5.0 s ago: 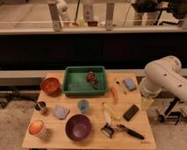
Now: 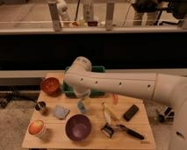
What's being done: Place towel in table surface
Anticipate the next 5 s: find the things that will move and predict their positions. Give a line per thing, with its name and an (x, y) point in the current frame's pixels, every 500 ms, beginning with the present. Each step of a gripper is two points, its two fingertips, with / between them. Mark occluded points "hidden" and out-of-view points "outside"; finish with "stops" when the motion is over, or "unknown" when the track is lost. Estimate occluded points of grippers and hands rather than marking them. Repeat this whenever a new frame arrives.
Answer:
gray-blue towel: (61, 112) (61, 112) (61, 112) (61, 112) (61, 112) (61, 112) (61, 112) (61, 112) (60, 112) (59, 112) (57, 113)
robot's right gripper: (89, 107)/(79, 89) (84, 106)/(73, 89) (80, 106)/(69, 90) (78, 106)/(65, 92) (77, 107)/(63, 94) (76, 107)/(61, 95) (73, 107)/(58, 96) (68, 108)/(53, 98) (68, 111)/(54, 101) (65, 112)/(53, 104) (61, 111)/(56, 108)

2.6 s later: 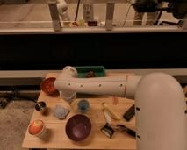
gray-blue towel: (61, 112) (61, 112) (61, 112) (60, 112) (59, 112) (57, 113) (57, 112) (57, 112) stops
robot's right gripper: (75, 107)/(61, 95) (71, 107)/(56, 96) (68, 109)/(53, 98) (67, 112)/(53, 102) (63, 112)/(54, 105) (61, 111)/(55, 107) (62, 111)/(53, 106) (61, 110)/(54, 106) (61, 110)/(54, 105) (60, 110)/(54, 105) (59, 109)/(54, 105)

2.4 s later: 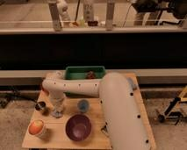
gray-blue towel: (57, 113) (57, 112) (57, 112) (56, 112) (56, 111) (56, 111) (56, 110) (55, 110) stops
robot's right gripper: (61, 111)/(56, 108) (62, 111)/(53, 106) (61, 111)/(54, 106) (61, 110)/(54, 105) (60, 110)/(54, 105) (59, 109)/(54, 105) (59, 109)/(54, 104) (59, 108)/(54, 104) (58, 108)/(54, 104) (57, 107)/(54, 104) (57, 107)/(54, 103)

